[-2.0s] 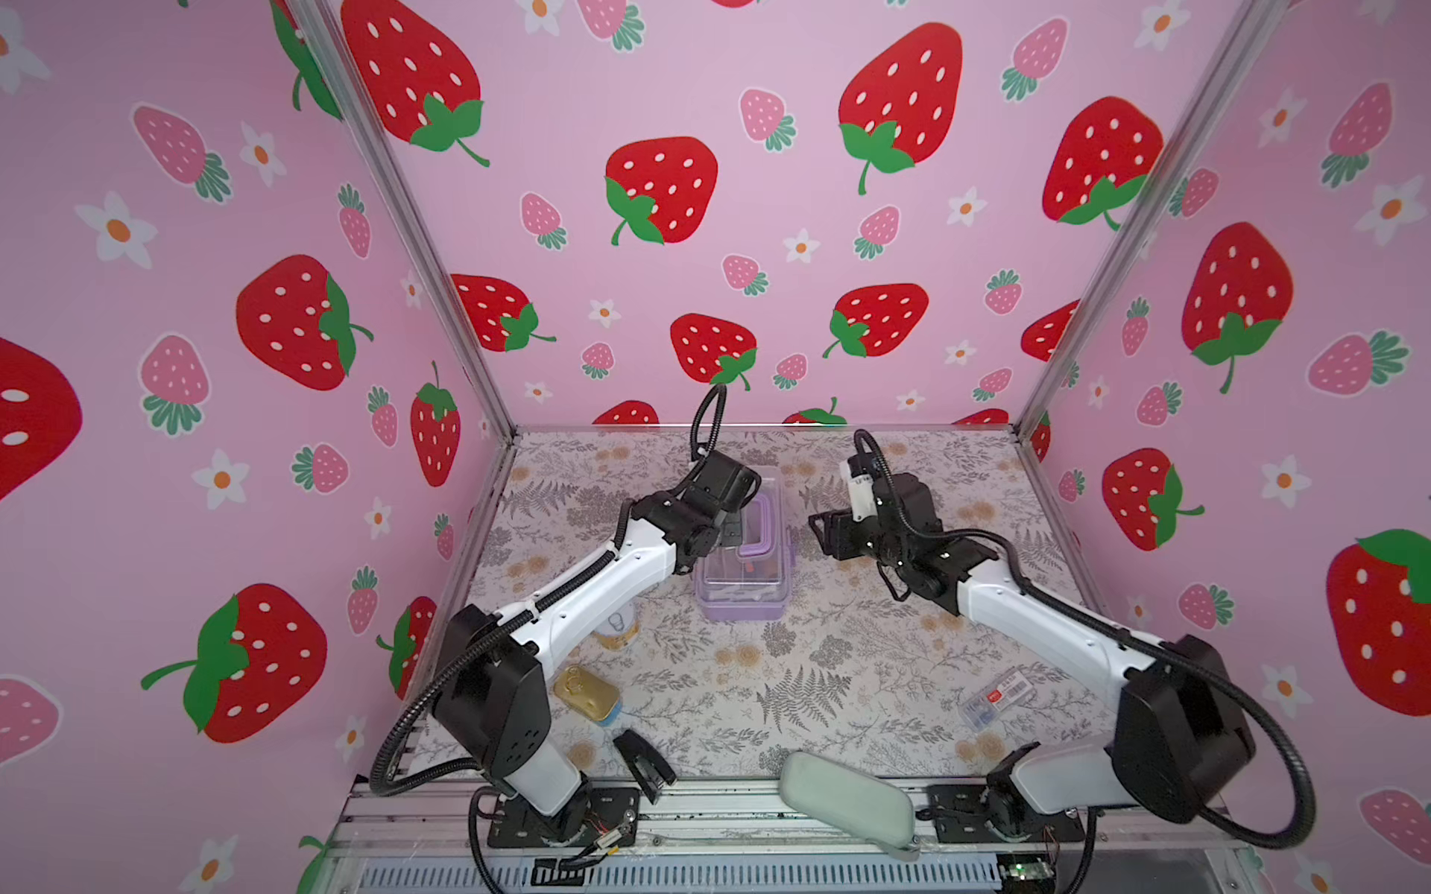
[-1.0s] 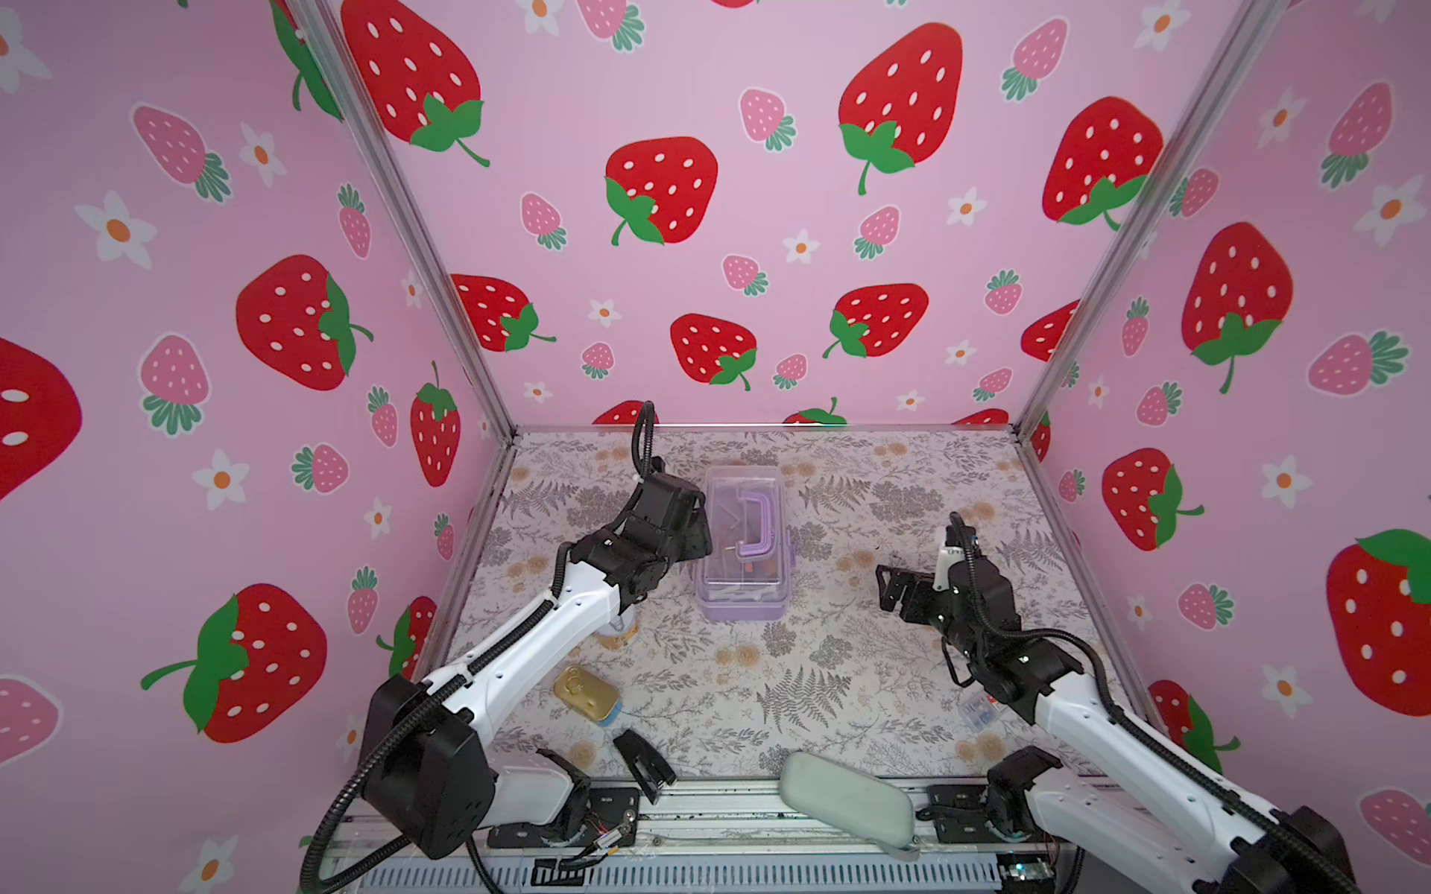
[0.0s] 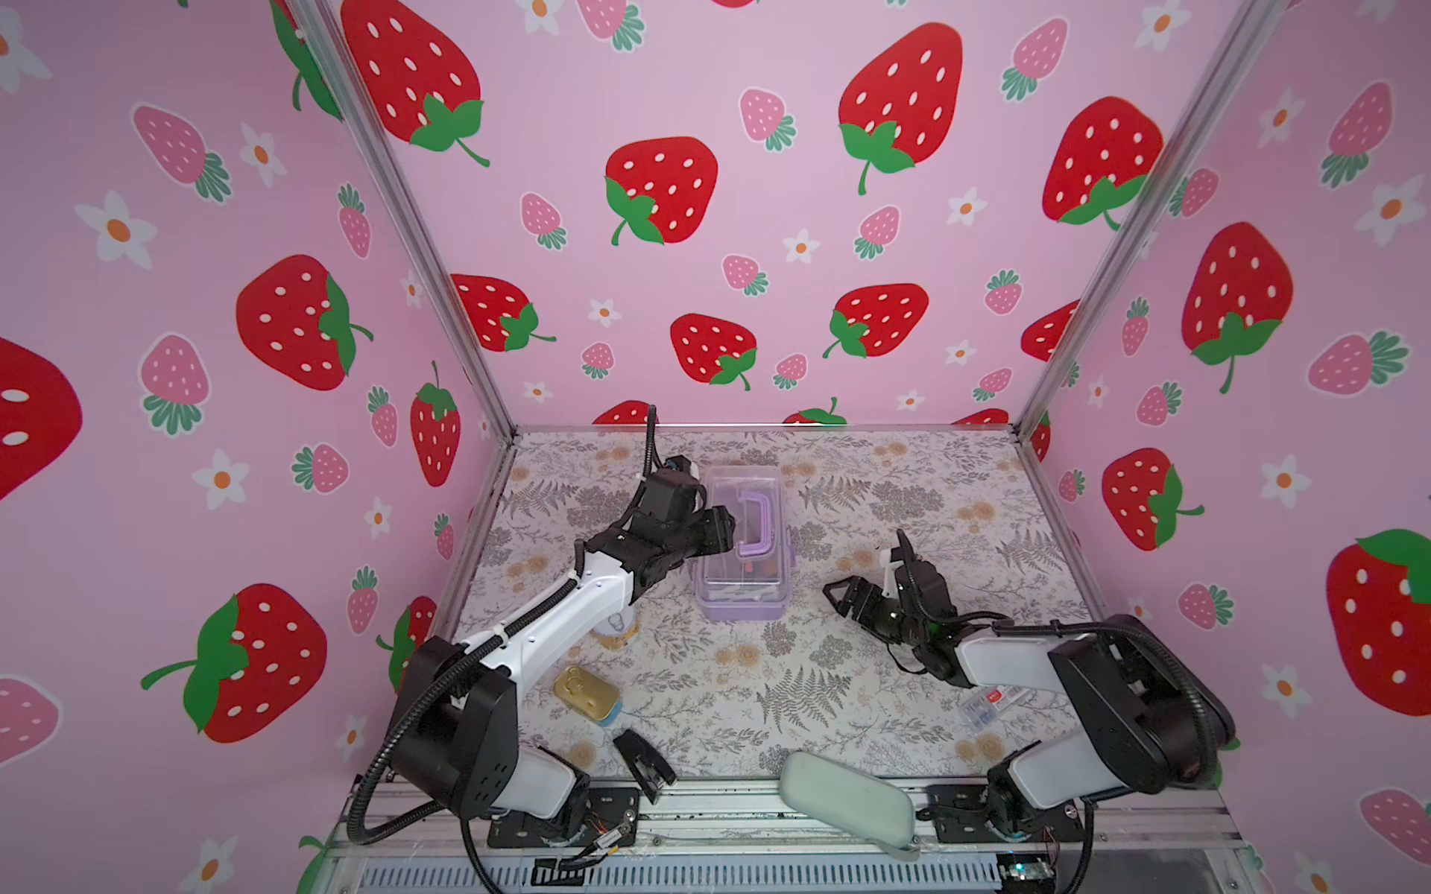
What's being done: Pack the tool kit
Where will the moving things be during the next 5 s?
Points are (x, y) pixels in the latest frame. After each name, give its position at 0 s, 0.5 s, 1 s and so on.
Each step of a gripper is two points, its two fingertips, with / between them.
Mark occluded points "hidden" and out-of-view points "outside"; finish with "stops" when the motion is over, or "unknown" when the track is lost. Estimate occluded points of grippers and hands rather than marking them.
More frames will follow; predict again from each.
robot's left gripper: (698, 527)/(732, 522) (702, 532)/(734, 527) (707, 531)/(739, 525) (728, 534)/(759, 530) (731, 530)/(761, 526) (732, 533)/(763, 529) stops
robot's right gripper: (827, 587)/(851, 606) (794, 559)/(805, 593) (792, 532)/(783, 571) (792, 517)/(776, 554) (781, 495)/(774, 519) (774, 501)/(777, 524) (775, 503)/(780, 520) (774, 510)/(777, 520) (772, 521)/(775, 533) (769, 528)/(772, 540) (769, 533)/(772, 545)

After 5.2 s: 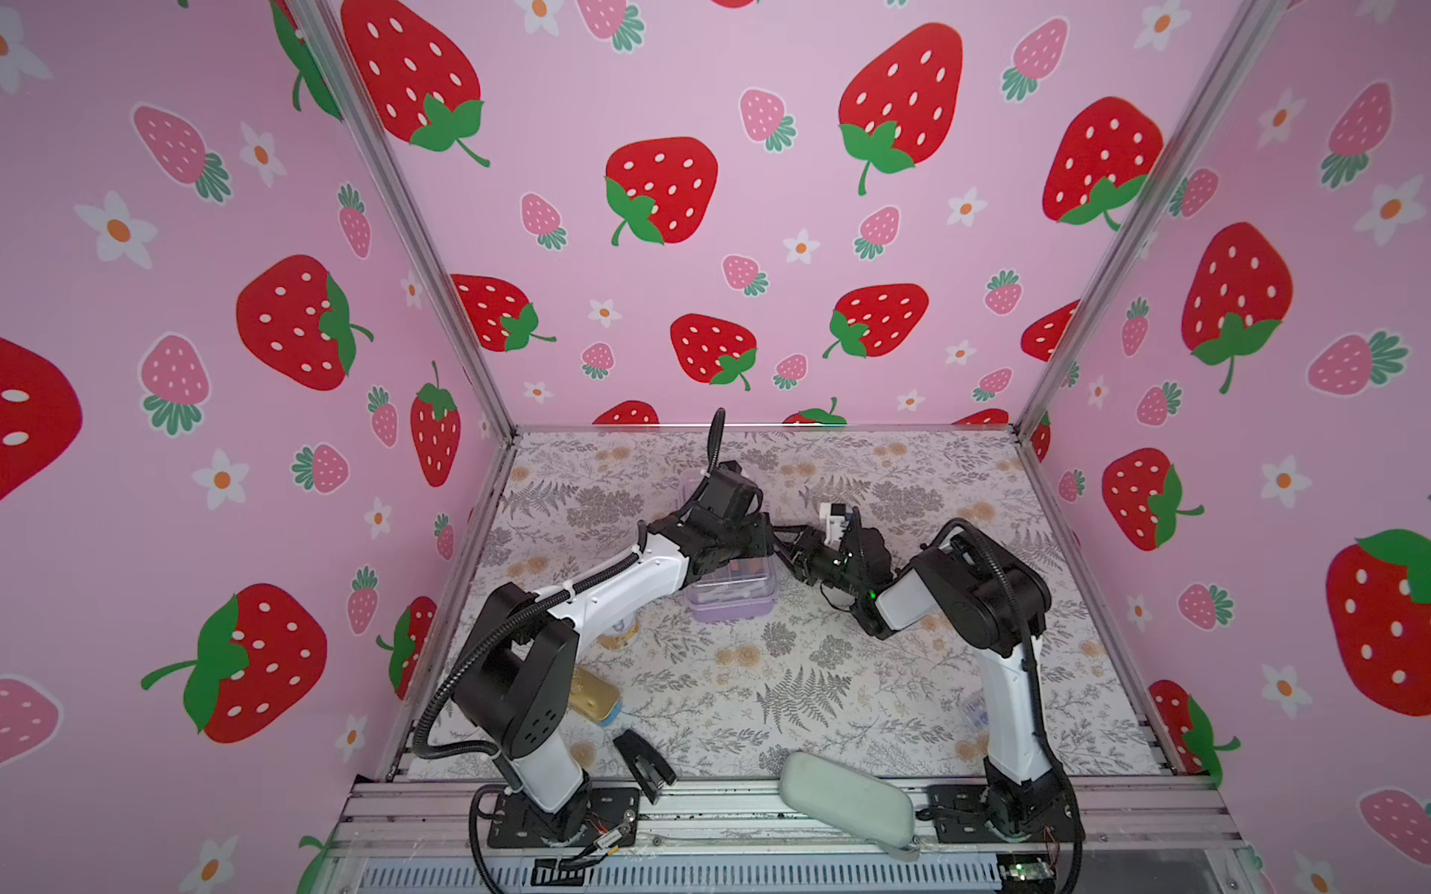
robot's left gripper: (742, 535)/(773, 533) (744, 535)/(774, 533) (745, 535)/(775, 533) (745, 535)/(775, 533) (704, 515)/(737, 513) (668, 518)/(698, 503) (691, 507)/(719, 492) (701, 507)/(729, 493) (703, 508)/(731, 493) stops
robot's right gripper: (768, 533)/(771, 546) (769, 531)/(772, 548) (772, 528)/(774, 543) (775, 526)/(776, 537) (786, 533)/(787, 550) (773, 527)/(772, 549) (773, 523)/(768, 550) (779, 538)/(776, 562) (783, 535)/(779, 559) (796, 538)/(792, 561) (806, 535)/(802, 555)

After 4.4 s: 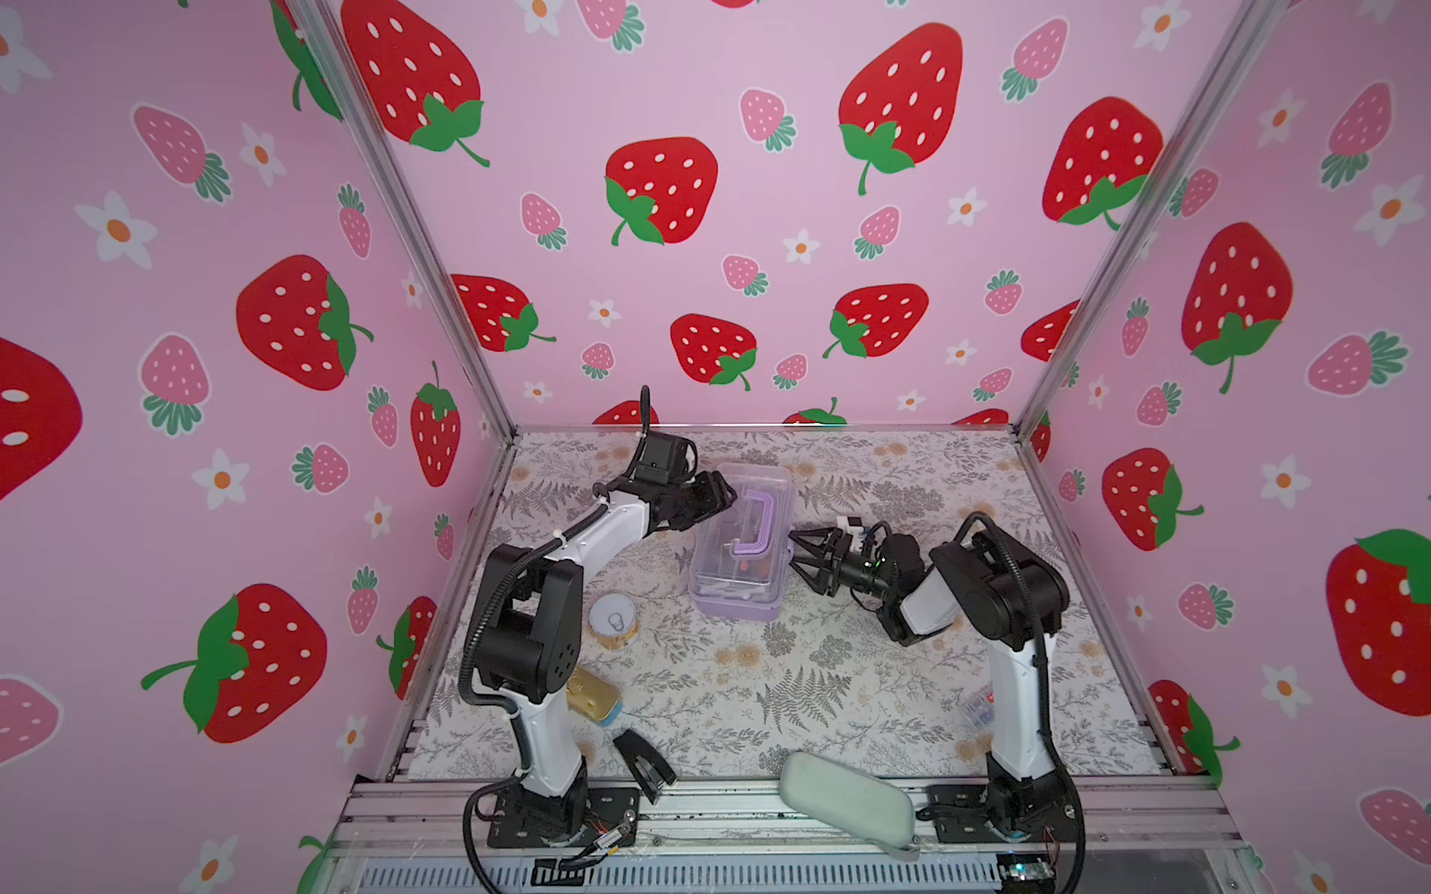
robot's left gripper: (709, 510)/(737, 496) (713, 513)/(740, 498) (715, 512)/(742, 497) (715, 511)/(742, 496) (715, 508)/(742, 494) (715, 508)/(741, 493) (711, 502)/(737, 487) (710, 499)/(737, 485) (707, 496)/(733, 483) (641, 473)/(679, 461) (562, 557)/(624, 546)
robot's right gripper: (794, 536)/(790, 559) (806, 535)/(802, 555) (805, 539)/(802, 555) (801, 542)/(800, 555) (800, 547)/(799, 559) (801, 552)/(800, 561) (791, 545)/(791, 547) (786, 551)/(786, 551) (781, 548)/(781, 548) (843, 499)/(849, 502) (932, 532)/(987, 543)

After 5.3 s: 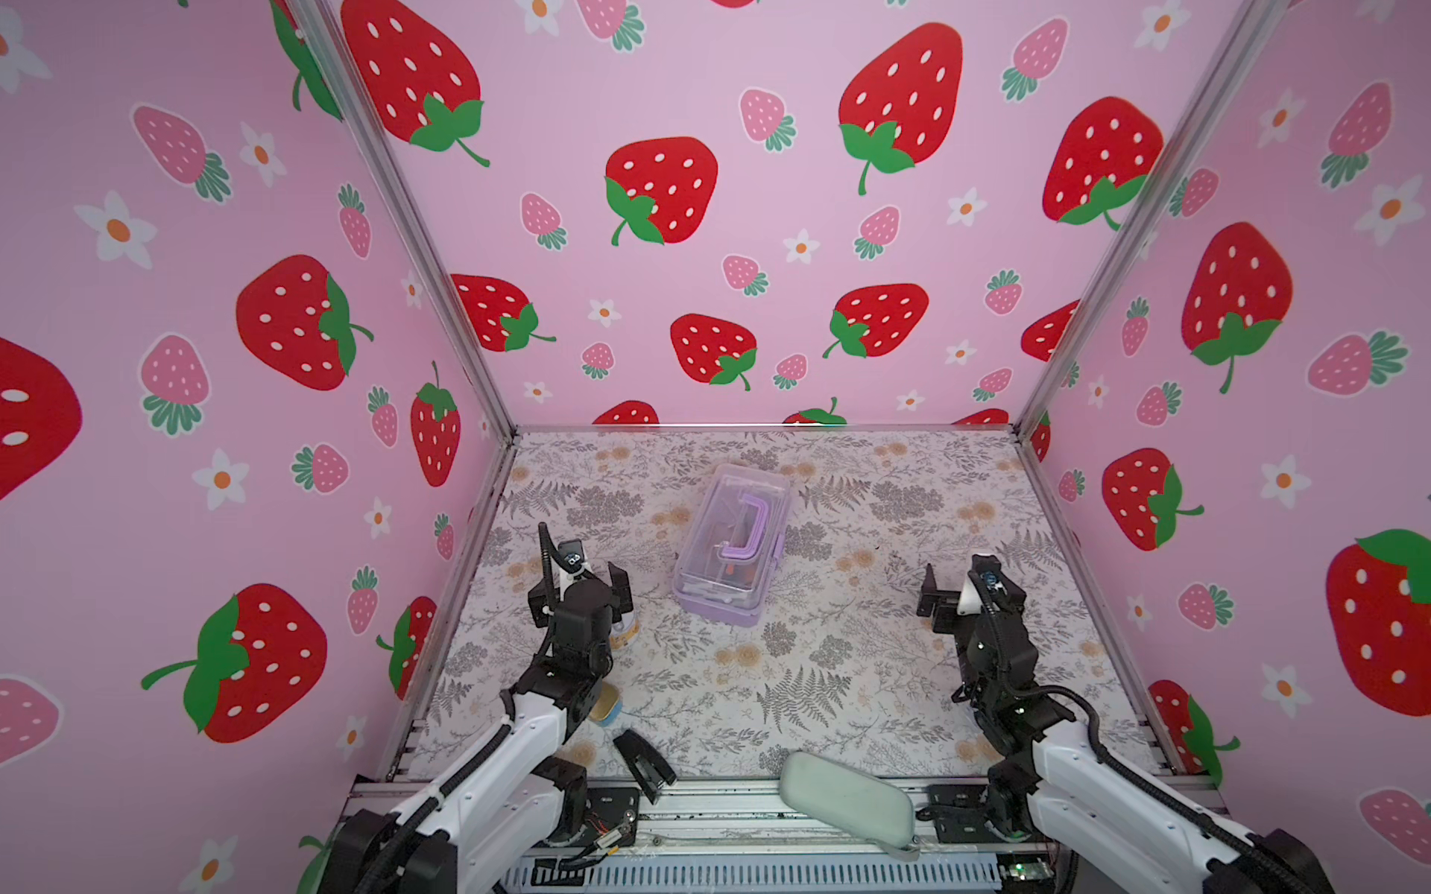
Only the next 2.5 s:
robot's right gripper: (932, 565)/(992, 571) (955, 579)/(1016, 591) (946, 556)/(1005, 565) (948, 537)/(1004, 544) (955, 549)/(1011, 555) (945, 536)/(1000, 540)

